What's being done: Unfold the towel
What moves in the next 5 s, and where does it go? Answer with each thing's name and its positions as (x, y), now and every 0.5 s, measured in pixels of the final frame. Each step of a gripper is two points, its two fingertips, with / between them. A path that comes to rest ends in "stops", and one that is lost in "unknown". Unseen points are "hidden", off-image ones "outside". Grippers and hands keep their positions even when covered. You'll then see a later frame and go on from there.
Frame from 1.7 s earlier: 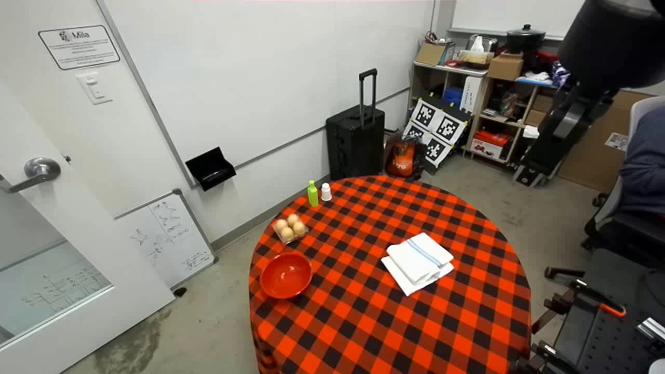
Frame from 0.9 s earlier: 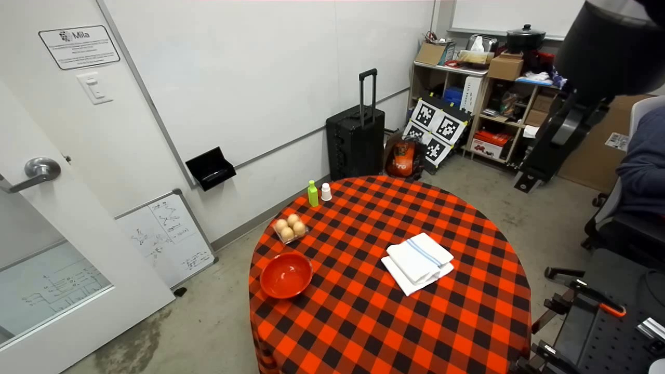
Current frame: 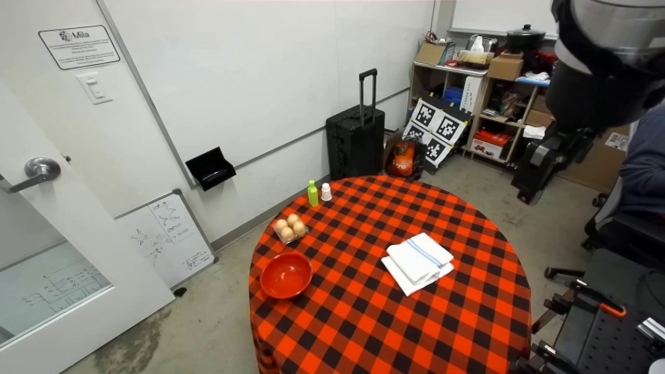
gripper: (568, 156)/(525, 194) (568, 156)/(525, 194) (568, 156)/(525, 194) (568, 157)/(524, 195) (502, 184)/(464, 210) (496, 204)/(461, 223) (498, 220)/(471, 235) (494, 221)/(473, 237) (494, 221)/(472, 237) (475, 213)/(454, 222) (470, 215)/(451, 222)

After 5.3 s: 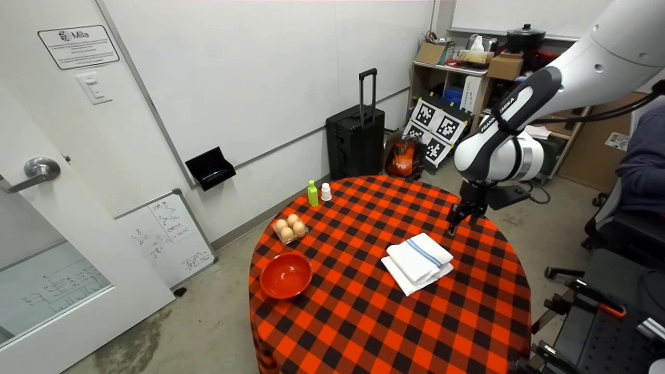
white towel with blue stripes: (418, 263) (418, 263) (418, 263) (418, 263) (418, 263) (418, 263) (424, 251) (431, 239) (439, 224) (473, 193) (524, 153)
gripper: (470, 226)/(452, 234) (463, 238)/(445, 246) (456, 244)/(439, 250) (453, 248)/(436, 254) (452, 253)/(435, 258) (448, 255)/(437, 258) (441, 252)/(440, 252) (450, 213)/(449, 214) (469, 177)/(468, 178) (511, 129)/(509, 130) (582, 76)/(580, 77)

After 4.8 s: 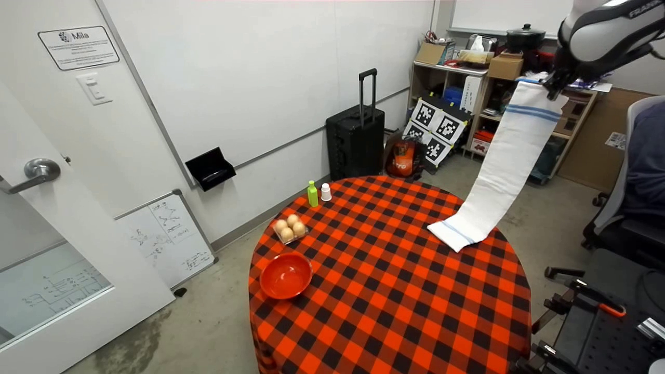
white towel with blue stripes: (502, 169) (551, 134) (574, 120) (532, 128) (495, 120) (467, 119) (462, 115) (474, 114) (455, 124) (456, 112) (460, 100)
gripper: (551, 98)/(550, 99) (622, 48)/(619, 49) (629, 34)/(627, 35) (567, 46)/(565, 47) (513, 52)/(511, 53) (502, 28)/(500, 30) (494, 27)/(492, 28) (501, 28)/(499, 29) (492, 32)/(489, 32) (487, 23)/(485, 24) (493, 2)/(491, 2)

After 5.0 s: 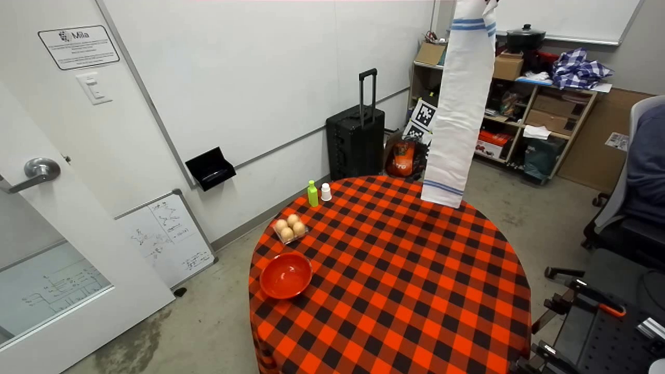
white towel with blue stripes: (460, 100) (462, 108) (469, 114) (434, 161) (422, 188) (417, 209) (412, 230) (413, 241) (412, 249) (407, 261) (399, 285)
gripper: (493, 2)/(491, 2) (496, 17)/(494, 17) (497, 27)/(495, 27) (446, 98)/(444, 98) (424, 142)/(423, 142) (416, 167)/(414, 168) (400, 206)/(399, 207) (394, 248)/(393, 249) (380, 266)/(379, 268) (372, 274)/(369, 282) (366, 266)/(353, 293)

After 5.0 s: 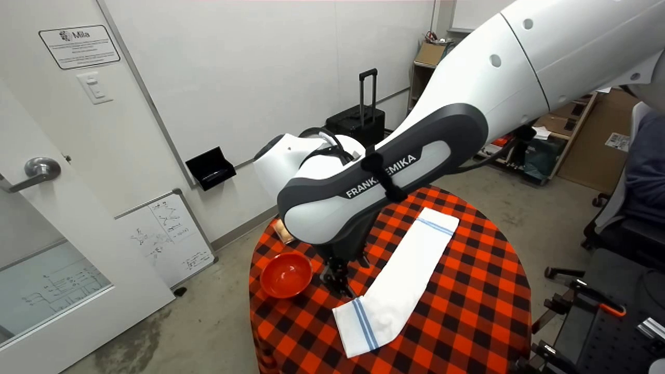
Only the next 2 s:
gripper: (366, 266)/(353, 293) (359, 241)/(341, 271) (399, 197)/(383, 222) (442, 192)/(423, 213) (475, 186)/(458, 206)

